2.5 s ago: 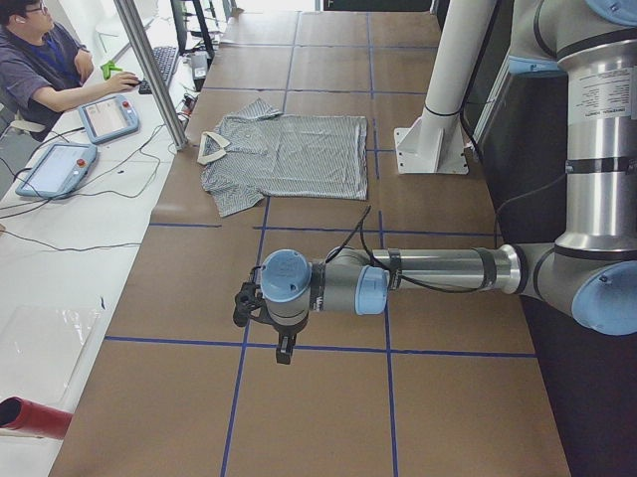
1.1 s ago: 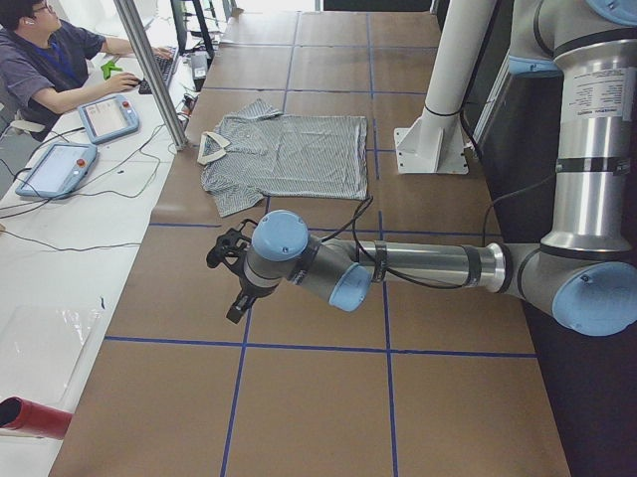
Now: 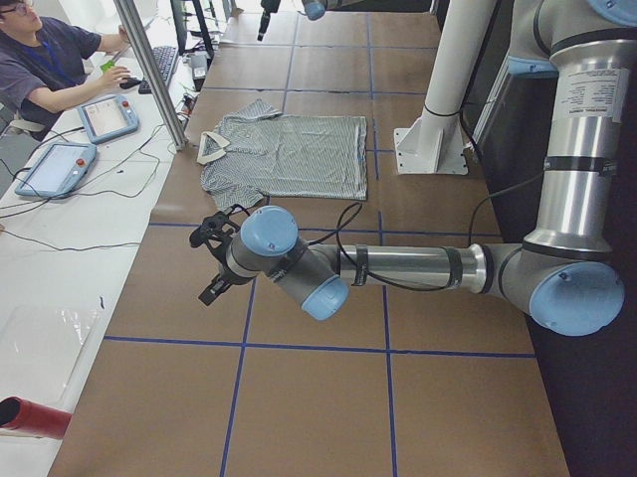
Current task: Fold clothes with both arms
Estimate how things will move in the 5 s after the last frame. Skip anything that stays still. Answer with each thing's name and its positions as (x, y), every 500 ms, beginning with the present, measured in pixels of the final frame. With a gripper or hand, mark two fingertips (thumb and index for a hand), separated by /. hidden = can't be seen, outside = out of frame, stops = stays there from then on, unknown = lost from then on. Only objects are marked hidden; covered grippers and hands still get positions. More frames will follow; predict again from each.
hand on the left: (122, 70)/(131, 74) (50, 57)/(59, 60) outside outside outside outside outside outside outside outside outside
hand on the right: (127, 38)/(131, 28) (81, 37)/(78, 35) (67, 49)/(65, 51) (76, 70)/(80, 74) (80, 77)/(86, 82) stops
robot's right gripper: (262, 39)/(263, 32) (251, 79)/(254, 72) (256, 96)/(257, 90) (258, 102)/(259, 96) (258, 103)/(260, 97) (258, 103)/(259, 99) (254, 102)/(254, 101) (249, 108)/(249, 108) (250, 118)/(250, 118) (248, 121)/(248, 121) (244, 122)/(245, 121)

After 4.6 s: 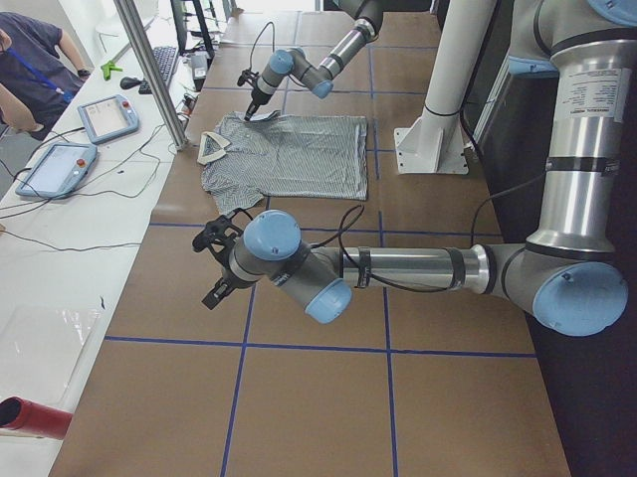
robot's left gripper: (213, 298)/(240, 272) (213, 298)/(240, 271) (203, 283)/(232, 260) (193, 262)/(220, 237) (205, 227)/(225, 205) (214, 212)/(220, 194) (215, 211)/(218, 197) (215, 215)/(218, 202) (217, 217)/(220, 206) stops
robot's right gripper: (247, 121)/(247, 120) (243, 122)/(245, 120) (239, 109)/(244, 98) (236, 90)/(241, 78) (242, 52)/(242, 42) (252, 24)/(250, 16) stops

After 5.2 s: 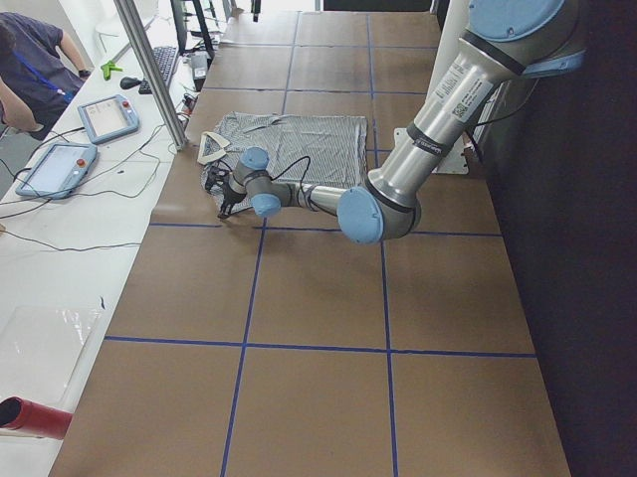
robot's left gripper: (221, 218)/(224, 209) (222, 211)/(222, 211) (222, 192)/(222, 191) (231, 165)/(231, 165) (236, 165)/(236, 164) (236, 166)/(236, 164) (238, 158)/(242, 146) (261, 152)/(268, 135) (297, 159)/(304, 140) (331, 176)/(332, 161) (348, 191)/(348, 182)
robot's right gripper: (257, 24)/(254, 16) (257, 24)/(254, 16) (257, 24)/(254, 16) (257, 24)/(254, 16) (257, 24)/(255, 16) (257, 25)/(255, 17) (259, 29)/(257, 21) (278, 41)/(279, 34) (314, 70)/(317, 64) (347, 98)/(350, 91) (351, 101)/(355, 93)

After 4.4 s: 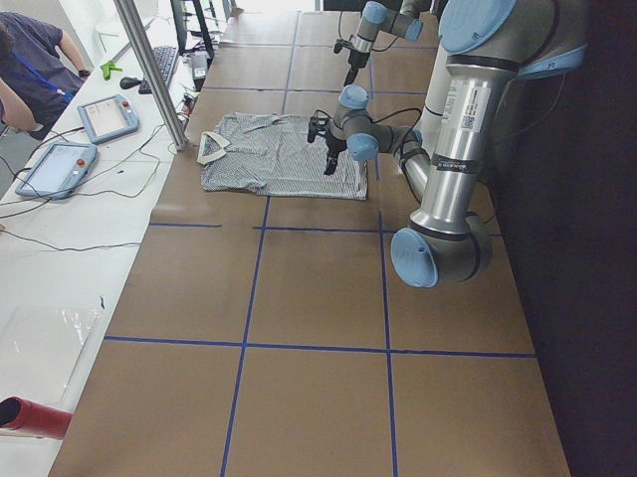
robot's left gripper: (323, 172)/(326, 153) (344, 187)/(344, 178) (355, 197)/(355, 188) (361, 200)/(361, 191) (363, 201)/(363, 193) (364, 201)/(364, 193) (367, 200)/(367, 193) (366, 195)/(366, 195) stops
robot's right gripper: (341, 95)/(345, 88) (351, 101)/(354, 93) (352, 101)/(355, 93) (351, 101)/(355, 93) (351, 101)/(355, 93) (351, 101)/(355, 93) (351, 101)/(355, 93) (351, 101)/(355, 93) (354, 103)/(357, 96) (361, 114)/(365, 108) (365, 120)/(368, 113)

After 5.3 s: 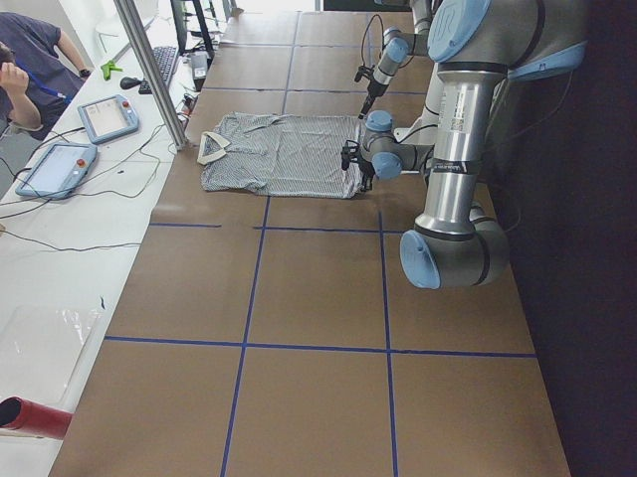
striped polo shirt: (286, 156) (286, 156) (286, 156) (286, 155) (286, 154) (287, 152) (292, 149) (298, 146) (295, 146) (289, 148) (285, 148)
hand on the left: (3, 70)/(10, 64) (2, 69)/(8, 63) (1, 68)/(6, 62) (1, 67)/(7, 58) (2, 66)/(10, 53) (2, 66)/(11, 50) (2, 65)/(10, 54) (2, 65)/(8, 58) (2, 66)/(7, 60) (2, 68)/(7, 62) (1, 64)/(4, 57)
robot's left gripper: (364, 191)/(364, 191) (364, 191)/(364, 191) (364, 190)/(364, 190) (364, 190)/(364, 190) (364, 189)/(364, 189) (365, 175)/(365, 174) (376, 133)/(376, 133) (367, 122)/(367, 122) (321, 131)/(321, 131) (282, 144)/(282, 144) (257, 163)/(257, 163)
robot's right gripper: (361, 119)/(364, 112) (359, 123)/(362, 116) (359, 123)/(361, 117) (359, 122)/(360, 118) (359, 120)/(359, 120) (356, 110)/(356, 110) (367, 68)/(368, 67) (366, 56)/(366, 56) (329, 59)/(329, 59) (291, 71)/(291, 71) (266, 93)/(266, 93)

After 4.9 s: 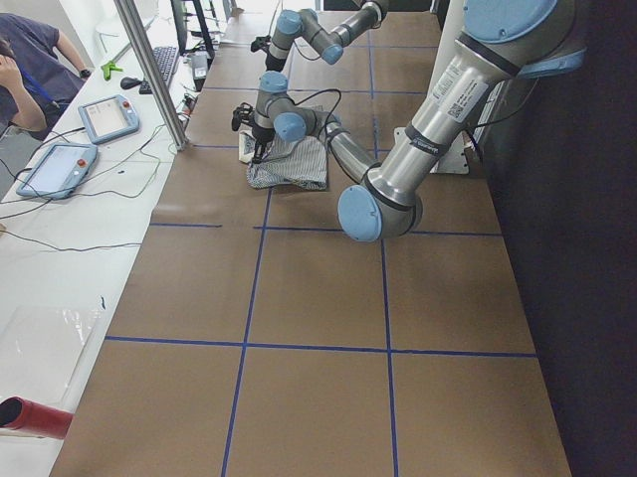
striped polo shirt: (286, 148) (285, 148) (284, 148) (284, 148) (284, 148) (284, 148) (284, 148) (284, 148) (278, 155) (270, 166) (262, 176)
hand on the left: (1, 64)/(4, 57) (1, 65)/(3, 57) (1, 65)/(3, 57) (2, 57)/(6, 46) (2, 59)/(5, 50) (1, 63)/(4, 55) (1, 64)/(3, 55) (3, 59)/(5, 45) (17, 63)/(21, 52) (39, 70)/(45, 67) (60, 78)/(68, 82)
robot's left gripper: (260, 161)/(260, 161) (249, 175)/(249, 174) (248, 177)/(248, 176) (264, 180)/(271, 164) (302, 182)/(306, 164) (312, 186)/(314, 174) (317, 187)/(318, 177) (321, 185)/(321, 182) (317, 187)/(317, 187) (281, 205)/(282, 205) (230, 216)/(230, 216)
robot's right gripper: (268, 90)/(269, 90) (260, 103)/(261, 103) (263, 108)/(263, 107) (260, 103)/(265, 94) (261, 100)/(267, 89) stops

